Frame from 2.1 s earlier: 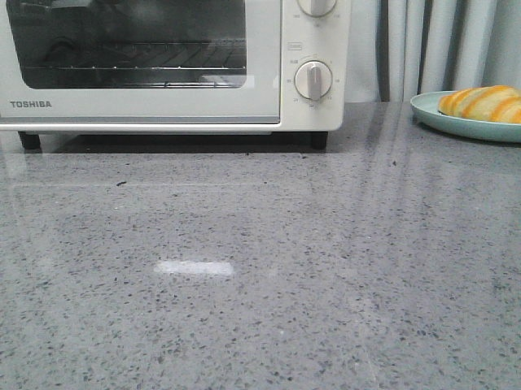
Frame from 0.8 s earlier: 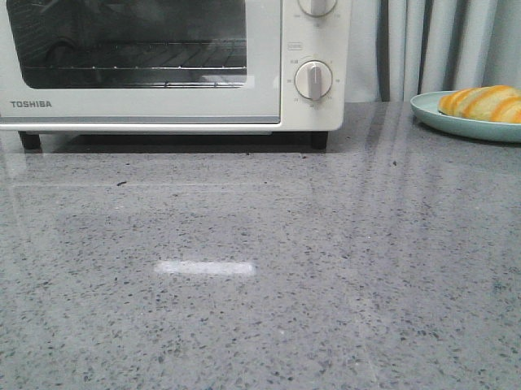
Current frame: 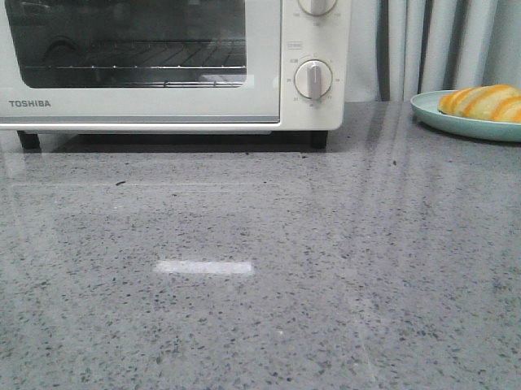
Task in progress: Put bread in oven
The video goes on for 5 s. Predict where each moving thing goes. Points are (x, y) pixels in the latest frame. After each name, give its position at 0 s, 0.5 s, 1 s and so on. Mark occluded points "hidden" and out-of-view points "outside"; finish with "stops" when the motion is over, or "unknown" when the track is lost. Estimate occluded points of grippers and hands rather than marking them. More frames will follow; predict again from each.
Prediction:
oven door with glass window: (137, 55) (137, 55) (137, 55) (135, 102) (132, 148) (132, 158) stops

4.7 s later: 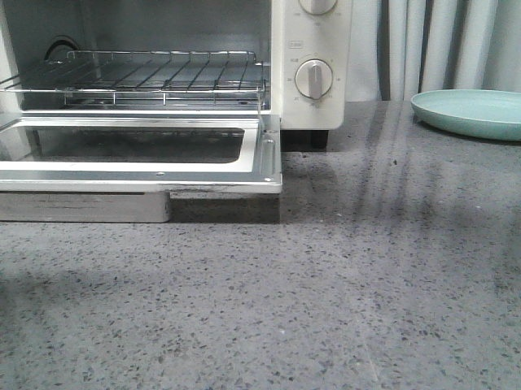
striped croissant bread: hidden (124, 32) (126, 36) (129, 44) (132, 52) stops

